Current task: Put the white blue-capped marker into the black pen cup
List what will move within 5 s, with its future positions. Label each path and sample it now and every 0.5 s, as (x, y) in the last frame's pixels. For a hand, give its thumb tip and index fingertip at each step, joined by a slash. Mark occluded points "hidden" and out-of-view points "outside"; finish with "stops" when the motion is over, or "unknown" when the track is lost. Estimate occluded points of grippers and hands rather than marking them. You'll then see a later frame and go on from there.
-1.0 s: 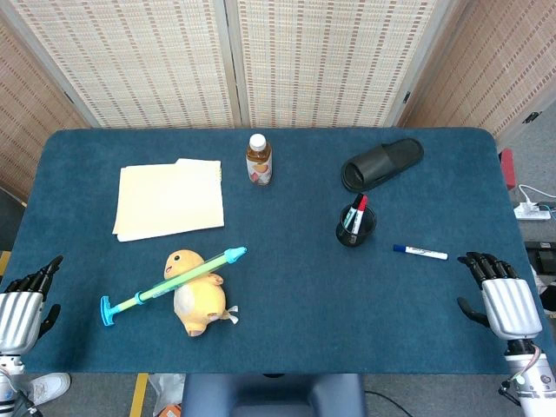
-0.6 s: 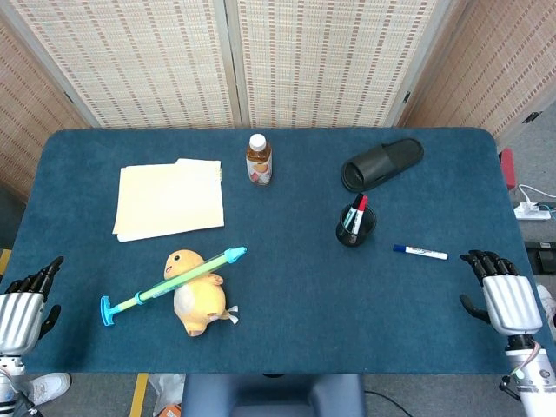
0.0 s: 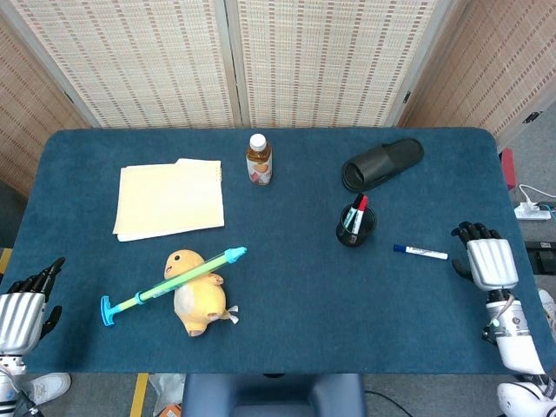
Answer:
white blue-capped marker: (420, 252) (420, 252) (420, 252) (420, 252) (421, 252) (420, 254) (415, 261) (410, 260) (409, 252) (394, 243) (385, 228)
right robot hand: (453, 261)/(452, 233) (447, 260)/(445, 236) (444, 263)/(441, 241) (441, 263)/(439, 248) (442, 262)/(440, 250) (443, 263)/(441, 251) (440, 267)/(438, 253) (433, 267)/(430, 251) (421, 263)/(419, 248) (408, 255)/(408, 241) (393, 239)/(394, 226)

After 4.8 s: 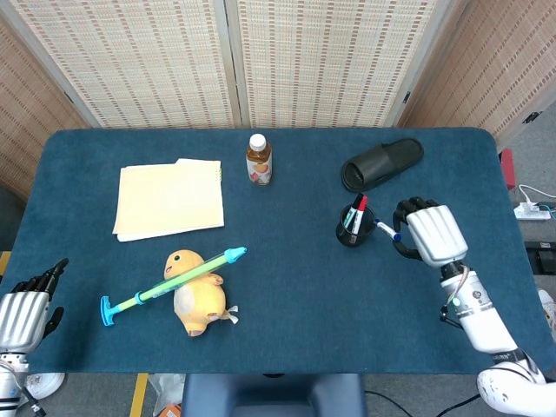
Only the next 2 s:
white blue-capped marker: (387, 230) (381, 225) (378, 222) (373, 224) (363, 227)
right robot hand: (395, 242)/(397, 228) (389, 236)/(391, 222) (388, 232)/(389, 218) (393, 236)/(392, 210) (395, 242)/(390, 195)

